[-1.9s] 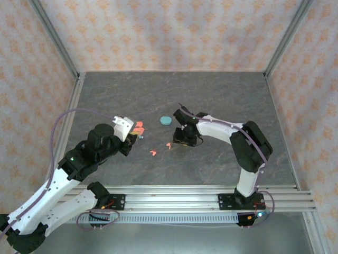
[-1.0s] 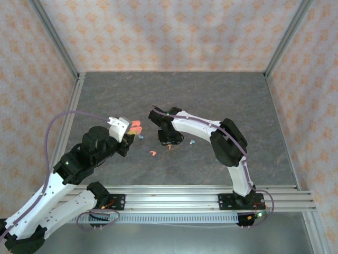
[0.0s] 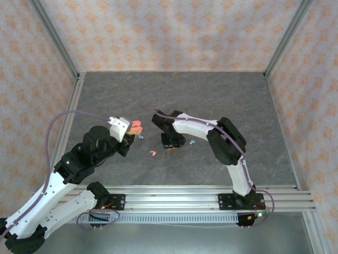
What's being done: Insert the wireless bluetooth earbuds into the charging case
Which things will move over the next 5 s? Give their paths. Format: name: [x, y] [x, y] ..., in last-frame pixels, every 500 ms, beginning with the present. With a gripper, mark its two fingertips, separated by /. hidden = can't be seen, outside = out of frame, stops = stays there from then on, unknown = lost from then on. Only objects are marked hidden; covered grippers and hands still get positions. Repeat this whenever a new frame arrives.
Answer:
pink charging case: [136, 127] [136, 127] [137, 127] [137, 128] [137, 128] [137, 129] [136, 130] [138, 133] stops
pink earbud: hidden [168, 143] [168, 143] [168, 143] [168, 143] [168, 143] hidden hidden hidden hidden [178, 147]
robot's left gripper: [132, 130]/[134, 132] [132, 130]/[134, 132] [133, 131]/[135, 132] [133, 130]/[135, 132] [133, 131]/[135, 132] [132, 132]/[134, 134] [132, 133]/[134, 135] [134, 136]/[136, 137] stops
robot's right gripper: [171, 147]/[174, 147] [177, 146]/[179, 146] [167, 136]/[174, 138] [166, 139]/[173, 142] [168, 142]/[173, 144] [170, 143]/[173, 144] [173, 139]/[174, 139] [179, 139]/[179, 139] [178, 143]/[181, 142] [178, 142]/[184, 141] [173, 138]/[180, 139]

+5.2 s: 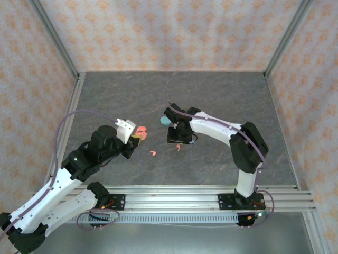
pink charging case: [140, 133] [141, 132] [141, 132] [141, 132] [142, 130] [145, 124] [149, 116] [154, 108] [155, 106] stops
pink earbud: [178, 147] [178, 147] [178, 147] [178, 147] [178, 141] [178, 127] [167, 113] [155, 100] [151, 100] [151, 105] [151, 106]
robot's left gripper: [137, 135]/[139, 136] [137, 134]/[139, 136] [137, 134]/[139, 136] [137, 134]/[139, 136] [137, 134]/[139, 136] [139, 129]/[141, 130] [151, 116]/[153, 117] [152, 110]/[154, 112] stops
robot's right gripper: [172, 142]/[179, 142] [175, 147]/[181, 147] [175, 146]/[180, 145] [176, 146]/[180, 145] [178, 146]/[179, 146] [180, 129]/[180, 129] [174, 93]/[174, 93] [156, 95]/[156, 95] [154, 100]/[155, 100] [154, 104]/[154, 104] [155, 107]/[156, 107]

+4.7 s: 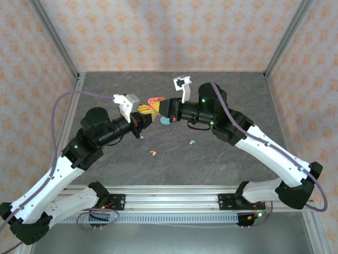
pink charging case: [157, 105] [156, 105] [155, 105] [154, 104] [154, 104] [155, 105] [155, 105] [155, 105] [143, 111] [127, 120] [126, 124]
pink earbud: [151, 106] [151, 106] [151, 106] [152, 106] [151, 106] [151, 106] [151, 106] [152, 106] [140, 112] [125, 122] [124, 126]
robot's left gripper: [153, 108]/[155, 110] [153, 109]/[155, 111] [152, 108]/[154, 110] [150, 108]/[152, 110] [150, 108]/[152, 110] [151, 108]/[153, 110] [151, 108]/[153, 110] [151, 108]/[153, 110] [140, 115]/[142, 116] [122, 125]/[124, 126] [121, 129]/[123, 131]
robot's right gripper: [155, 105]/[155, 105] [155, 109]/[158, 108] [155, 112]/[160, 110] [157, 111]/[159, 110] [157, 109]/[157, 109] [152, 110]/[152, 110] [153, 108]/[154, 108] [155, 107]/[155, 107] [176, 105]/[177, 105] [153, 149]/[154, 149] [147, 159]/[147, 159]

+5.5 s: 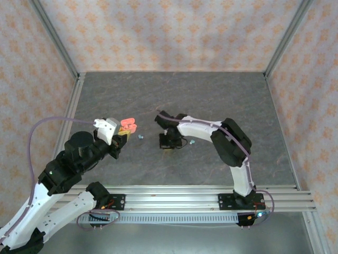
pink charging case: [128, 126] [129, 126] [131, 126] [133, 127] [134, 127] [134, 127] stops
pink earbud: [126, 127] [126, 127] [128, 127] [130, 128] [131, 128] [132, 128] stops
robot's left gripper: [125, 129]/[128, 130] [126, 129]/[128, 130] [127, 129]/[129, 131] [129, 130]/[132, 132] [131, 130]/[133, 132] [131, 130]/[133, 132] stops
robot's right gripper: [166, 149]/[166, 149] [179, 136]/[180, 136] [180, 134]/[185, 134] [177, 137]/[182, 136] [177, 138]/[178, 138] [177, 139]/[181, 139] [176, 131]/[181, 131] [177, 138]/[182, 137] [178, 139]/[182, 138] [177, 135]/[181, 134] [178, 139]/[183, 138]

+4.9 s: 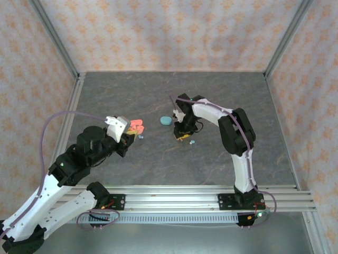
pink charging case: [136, 126] [138, 126] [138, 126] [138, 126] [138, 126] [138, 126] [137, 127] [142, 125] [147, 123] [154, 119] [160, 114]
pink earbud: [134, 128] [135, 127] [136, 127] [136, 126] [136, 126] [135, 127] [134, 128] [139, 126] [144, 124] [150, 120] [156, 115]
pink earbud: [180, 139] [180, 139] [179, 139] [178, 139] [178, 139] [179, 139] [180, 139] hidden hidden hidden [174, 108]
robot's left gripper: [133, 129]/[135, 131] [134, 129]/[136, 131] [135, 128]/[137, 130] [135, 128]/[137, 130] [135, 128]/[137, 130] [135, 129]/[137, 130] [134, 129]/[136, 131] [134, 129]/[136, 130] [142, 126]/[144, 127] [153, 121]/[155, 123] [156, 117]/[157, 119]
robot's right gripper: [178, 138]/[182, 137] [178, 140]/[182, 139] [177, 140]/[182, 138] [176, 136]/[181, 134] [178, 137]/[183, 137] [176, 136]/[181, 136] [178, 138]/[181, 138] [179, 137]/[181, 137] [179, 121]/[180, 121] [186, 99]/[188, 99] [176, 103]/[177, 103]

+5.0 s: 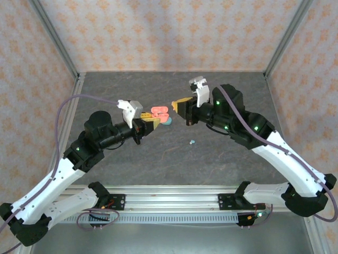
pink charging case: [160, 114] [162, 114] [162, 115] [163, 116] [163, 116] [162, 112] [164, 110] [162, 111] [154, 111] [143, 112] [147, 113]
pink earbud: [174, 108] [167, 110] [166, 113] [166, 116] [166, 116] [166, 111] [167, 110] hidden hidden hidden hidden
robot's left gripper: [156, 117]/[157, 119] [158, 116]/[160, 118] [158, 117]/[159, 118] [158, 118]/[160, 119] [158, 118]/[160, 119] [158, 113]/[160, 115] [160, 112]/[161, 114] [158, 111]/[160, 112] [148, 110]/[150, 110] [140, 116]/[142, 115] [144, 116]/[147, 115]
robot's right gripper: [176, 103]/[177, 103] [169, 108]/[171, 107] [169, 112]/[170, 111] [167, 116]/[169, 114] [165, 117]/[170, 114] [169, 109]/[177, 104] [170, 98]/[172, 99] [165, 101]/[165, 101] [179, 97]/[184, 98] [169, 113]/[178, 112] [164, 119]/[173, 113]

